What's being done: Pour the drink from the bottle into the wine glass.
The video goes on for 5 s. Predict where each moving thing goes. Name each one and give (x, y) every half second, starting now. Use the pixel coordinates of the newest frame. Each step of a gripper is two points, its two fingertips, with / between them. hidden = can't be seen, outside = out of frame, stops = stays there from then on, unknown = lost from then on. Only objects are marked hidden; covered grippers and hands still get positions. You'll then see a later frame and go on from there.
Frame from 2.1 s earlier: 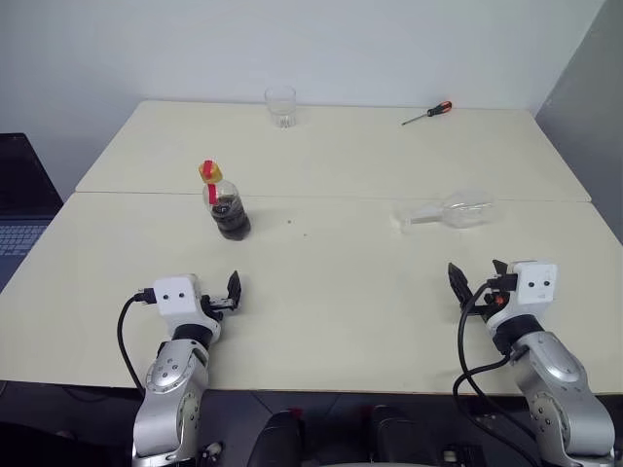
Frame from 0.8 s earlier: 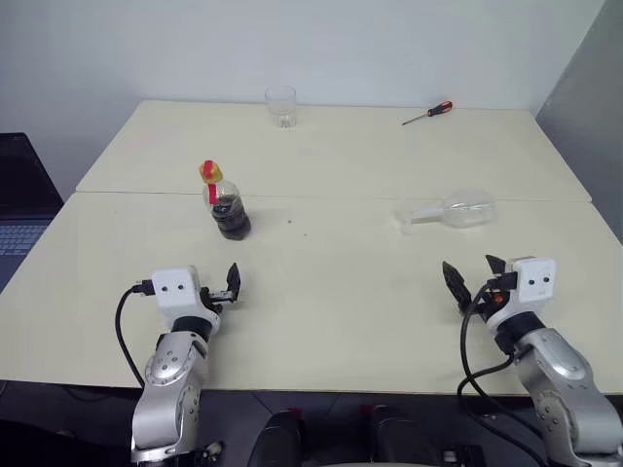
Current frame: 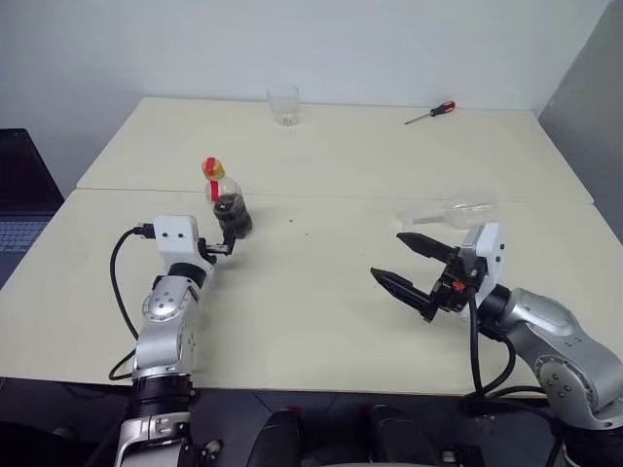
plastic bottle of dark drink: (228, 205) (226, 205) (227, 203) (229, 203) (260, 205) (297, 211) (309, 225) (313, 230) (317, 234) stops
yellow bottle cap with red tape: (213, 169) (211, 170) (211, 167) (216, 167) (250, 169) (289, 170) (306, 184) (310, 188) (314, 192) stops
left gripper: (231, 220)/(177, 223) (245, 201)/(194, 199) (255, 195)/(203, 190) (249, 191)/(212, 188) (282, 199)/(250, 191) (321, 212)/(294, 197) (335, 223)/(311, 204) (339, 227)/(318, 208) (344, 231)/(325, 211) stops
right gripper: (370, 269)/(396, 234) (355, 243)/(384, 214) (346, 238)/(374, 208) (346, 237)/(374, 207) (326, 209)/(355, 179) (293, 189)/(320, 159) (277, 182)/(305, 153) (280, 178)/(297, 158) (282, 173)/(289, 163) (283, 176)/(291, 165) (285, 181)/(297, 166)

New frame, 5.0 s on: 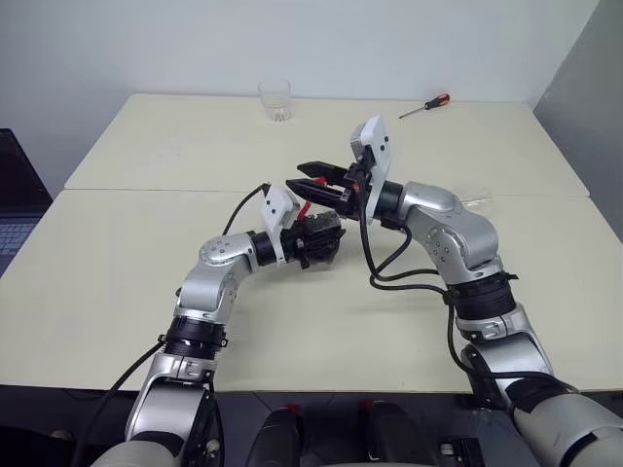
plastic bottle of dark drink: (318, 233) (319, 229) (319, 226) (319, 225) (319, 225) (320, 225) (318, 230) (315, 247) (313, 271) (316, 275) (325, 266)
yellow bottle cap with red tape: (317, 190) (317, 187) (317, 184) (317, 183) (318, 183) (319, 183) (316, 187) (309, 205) (305, 230) (307, 233) (316, 222)
left gripper: (346, 230)/(327, 210) (346, 228)/(327, 208) (346, 226)/(328, 206) (347, 226)/(328, 205) (347, 226)/(328, 205) (348, 226)/(328, 206) (347, 230)/(329, 211) (347, 249)/(330, 229) (349, 275)/(333, 253) (351, 280)/(335, 256) (358, 271)/(342, 249)
right gripper: (285, 181)/(297, 166) (287, 182)/(298, 168) (284, 175)/(296, 162) (283, 172)/(296, 159) (283, 171)/(295, 158) (284, 171)/(295, 158) (280, 178)/(289, 165) (272, 207)/(274, 188) (267, 247)/(261, 221) (271, 253)/(260, 219) (276, 243)/(267, 188)

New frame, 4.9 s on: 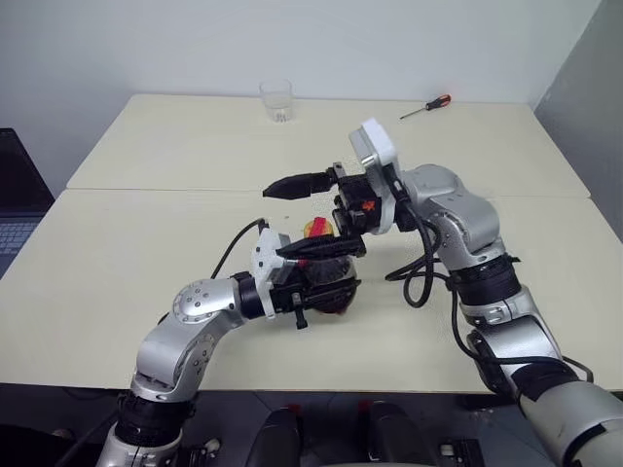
plastic bottle of dark drink: (327, 275) (315, 231) (318, 220) (318, 219) (318, 217) (319, 217) (319, 218) (319, 218) (313, 247) (309, 294) (311, 290)
yellow bottle cap with red tape: (318, 232) (305, 186) (308, 176) (308, 174) (308, 173) (308, 173) (308, 173) (309, 172) (306, 204) (305, 258) (302, 248)
left gripper: (361, 281)/(346, 258) (348, 233)/(327, 212) (350, 221)/(328, 201) (350, 220)/(328, 200) (350, 219)/(328, 200) (351, 219)/(328, 200) (351, 220)/(329, 200) (351, 220)/(329, 200) (346, 249)/(327, 229) (341, 297)/(326, 273) (346, 294)/(330, 270)
right gripper: (275, 252)/(262, 194) (279, 207)/(287, 163) (278, 190)/(296, 153) (286, 180)/(294, 162) (292, 177)/(300, 158) (293, 177)/(302, 158) (294, 177)/(302, 158) (295, 178)/(303, 158) (294, 213)/(299, 190) (300, 271)/(289, 244) (314, 285)/(289, 223)

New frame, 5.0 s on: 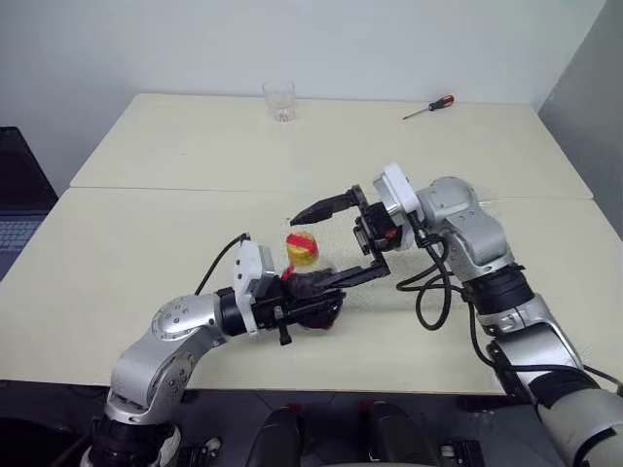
plastic bottle of dark drink: (311, 290) (298, 245) (308, 218) (308, 216) (308, 218) stops
yellow bottle cap with red tape: (302, 248) (287, 206) (298, 180) stops
left gripper: (346, 294)/(330, 270) (327, 246)/(307, 227) (338, 218)/(314, 199) (337, 217)/(313, 198) (336, 218)/(312, 199) stops
right gripper: (314, 285)/(289, 223) (322, 234)/(328, 187) (293, 182)/(323, 147) (275, 178)/(309, 144) (267, 180)/(300, 147) (272, 182)/(305, 148) (286, 188)/(316, 152) (319, 192)/(349, 159) (312, 197)/(341, 162) (295, 195)/(325, 159) (283, 187)/(315, 152)

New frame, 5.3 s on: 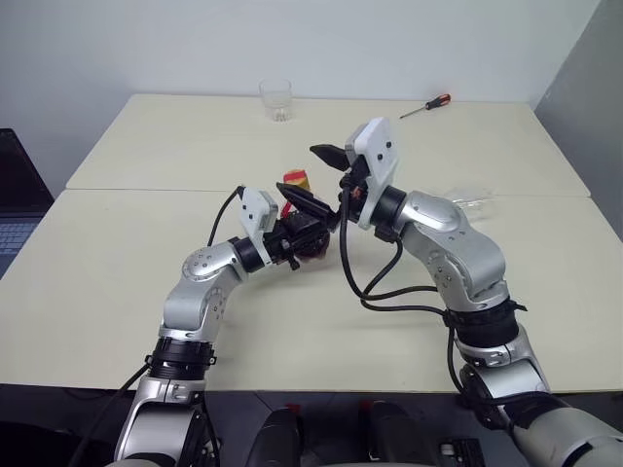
plastic bottle of dark drink: (306, 221) (307, 221) (307, 222) (307, 222) (307, 221) (307, 221) (307, 221) (305, 226) (307, 230) (312, 243) (311, 251)
yellow bottle cap with red tape: (297, 182) (299, 181) (300, 181) (299, 181) (299, 180) (299, 180) (299, 180) (297, 183) (298, 187) (303, 204) (305, 190)
left gripper: (333, 222)/(310, 203) (334, 223)/(311, 204) (334, 224)/(311, 204) (334, 224)/(311, 204) (335, 223)/(311, 203) (335, 223)/(311, 203) (335, 223)/(311, 203) (334, 227)/(310, 208) (337, 234)/(314, 213) (343, 247)/(322, 227) (341, 256)/(320, 236)
right gripper: (275, 183)/(310, 148) (286, 186)/(318, 149) (299, 188)/(330, 151) (323, 193)/(353, 157) (314, 198)/(340, 163) (282, 195)/(309, 157) (275, 185)/(293, 159) (276, 183)/(287, 167) (278, 190)/(285, 172) (284, 211)/(286, 190) (287, 202)/(286, 176)

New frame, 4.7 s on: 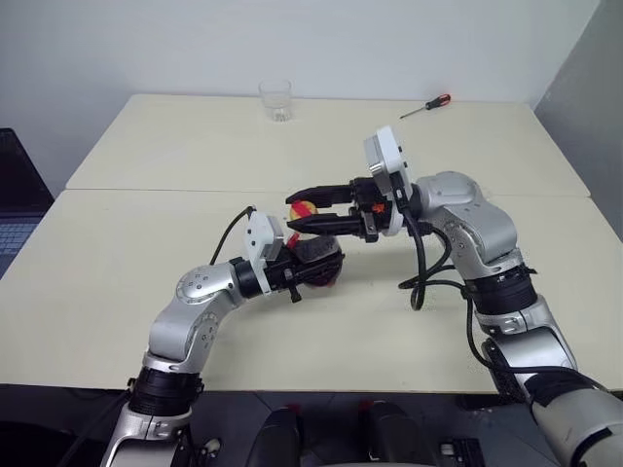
plastic bottle of dark drink: (313, 251) (310, 251) (297, 242) (269, 219) (251, 205) (230, 206) (202, 208) (179, 203) (166, 209) (151, 209) (153, 211)
yellow bottle cap with red tape: (304, 214) (306, 174) (346, 157) (417, 212) (454, 254) (457, 267) (452, 269) (449, 269) hidden hidden hidden
left gripper: (345, 255)/(325, 234) (339, 257)/(317, 236) (327, 247)/(304, 227) (297, 220)/(271, 204) (278, 202)/(248, 191) (255, 201)/(224, 192) (225, 201)/(193, 196) (201, 195)/(168, 193) (187, 200)/(153, 200) (177, 200)/(129, 202) (188, 216)/(130, 217)
right gripper: (286, 224)/(285, 200) (287, 188)/(287, 160) (327, 166)/(331, 143) (399, 211)/(410, 199) (439, 246)/(458, 243) (444, 257)/(465, 256) (435, 259)/(463, 256) (413, 265)/(453, 252) (365, 274)/(390, 241) (350, 266)/(374, 232) (352, 270)/(378, 236)

